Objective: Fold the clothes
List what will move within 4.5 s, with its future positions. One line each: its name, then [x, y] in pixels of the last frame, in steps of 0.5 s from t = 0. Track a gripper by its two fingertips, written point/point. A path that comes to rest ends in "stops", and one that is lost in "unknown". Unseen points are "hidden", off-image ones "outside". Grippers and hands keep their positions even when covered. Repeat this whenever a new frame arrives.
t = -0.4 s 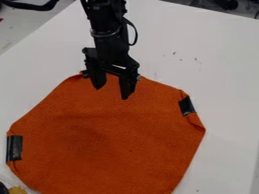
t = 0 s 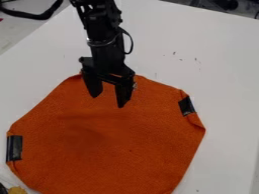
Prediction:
orange cloth with black tape: [106, 138] [106, 138] [106, 138] [105, 138] [103, 137] [101, 137] [103, 136] [113, 135] [119, 134] [123, 133]
black robot gripper: [94, 97]/[121, 107] [55, 108]/[79, 117] [16, 119]/[38, 126] [1, 130]/[19, 135] [3, 141]/[15, 144] [6, 149]/[12, 151] [19, 136]/[24, 137] [50, 124]/[55, 125] [72, 116]/[83, 117] [89, 109]/[108, 110]

